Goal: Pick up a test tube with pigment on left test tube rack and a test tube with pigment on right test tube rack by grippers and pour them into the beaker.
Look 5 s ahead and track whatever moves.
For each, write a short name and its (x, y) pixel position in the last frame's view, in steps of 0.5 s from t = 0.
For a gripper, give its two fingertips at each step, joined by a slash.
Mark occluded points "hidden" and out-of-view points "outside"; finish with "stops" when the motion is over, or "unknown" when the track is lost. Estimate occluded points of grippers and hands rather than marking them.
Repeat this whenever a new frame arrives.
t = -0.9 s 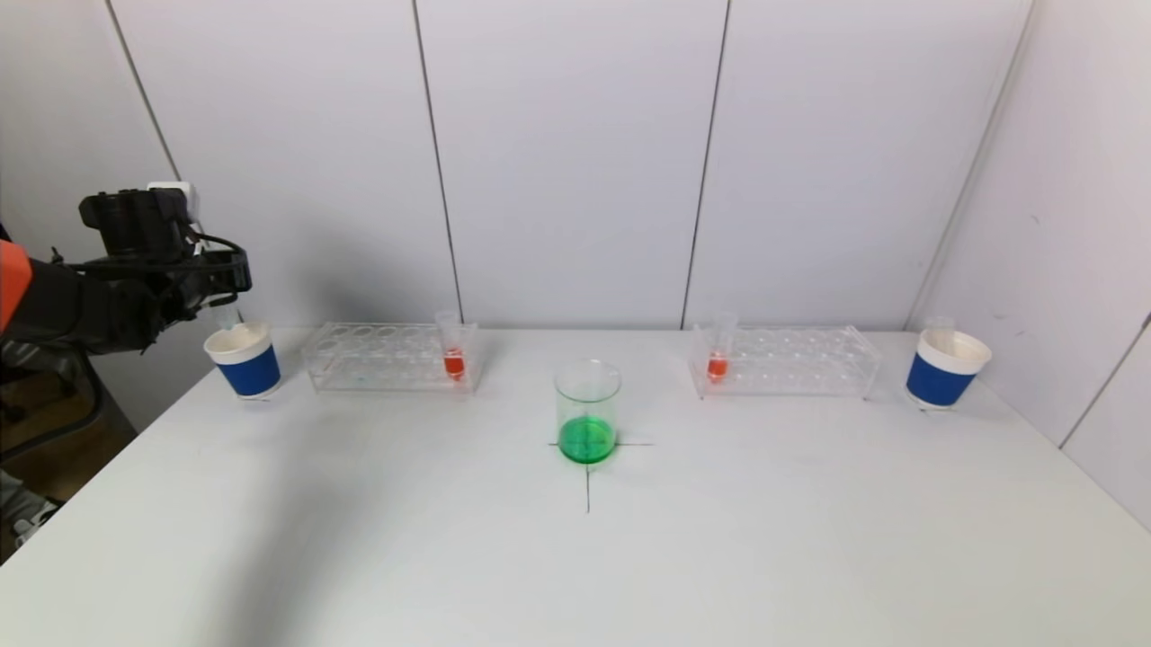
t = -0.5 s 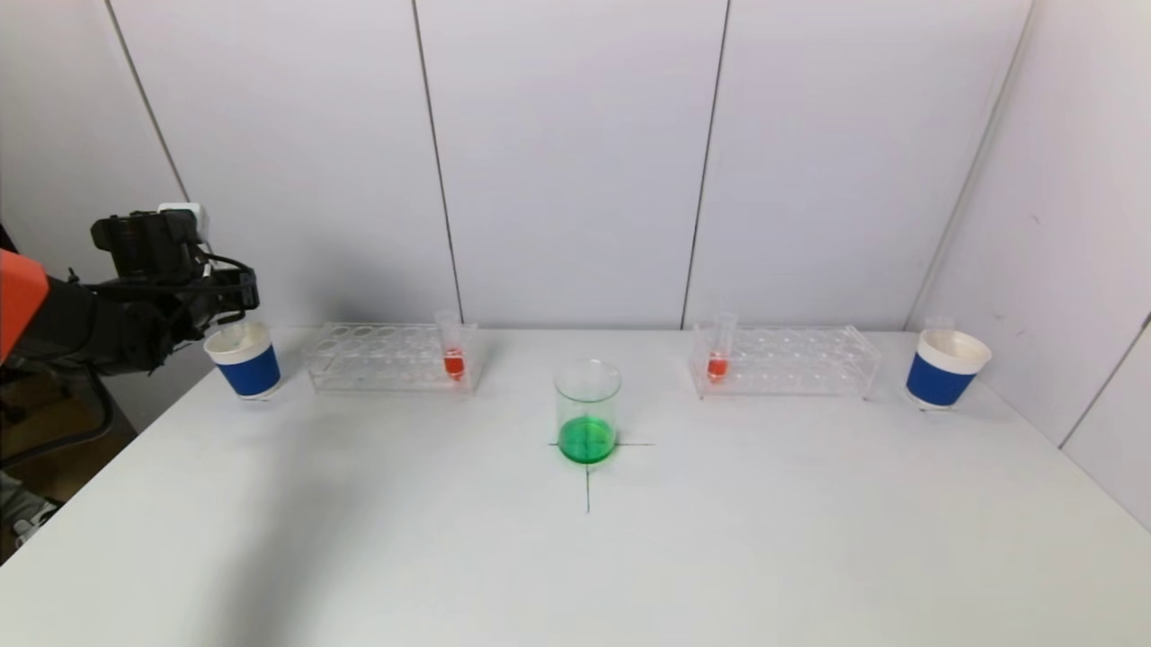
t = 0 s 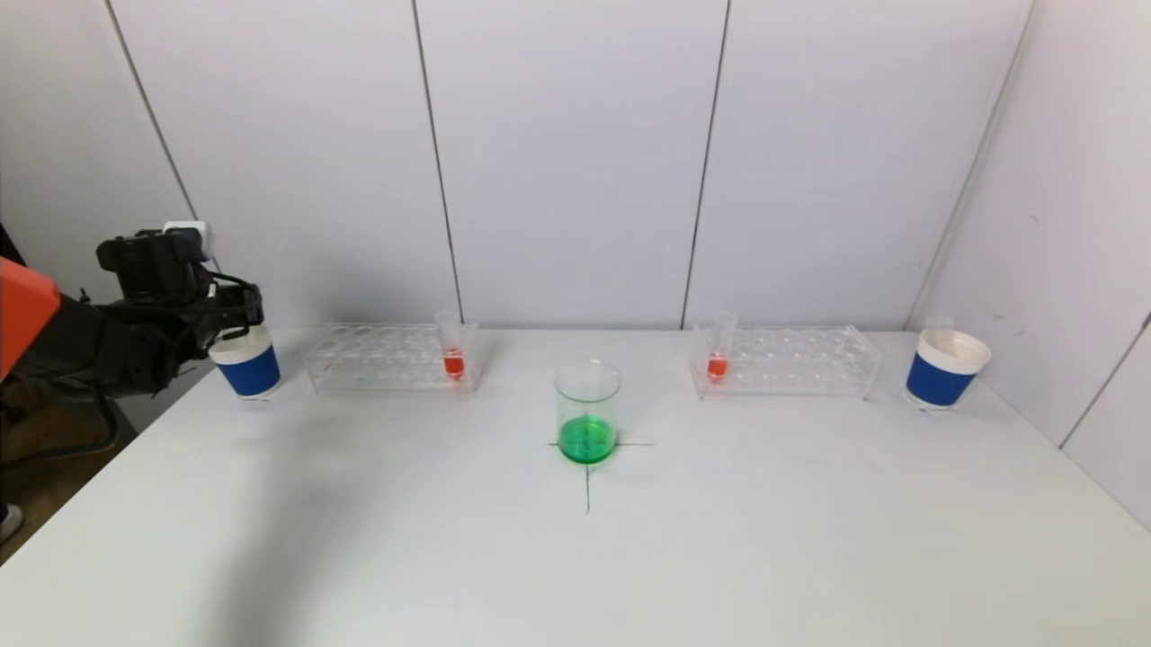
robot's left gripper: (217, 288)/(234, 286) (220, 296)/(237, 294) (219, 294)/(236, 293) (217, 294)/(238, 292) (193, 299)/(261, 292) (187, 283)/(266, 275) (166, 230)/(253, 222) (59, 196)/(173, 183) outside/(54, 284) outside/(28, 544) outside

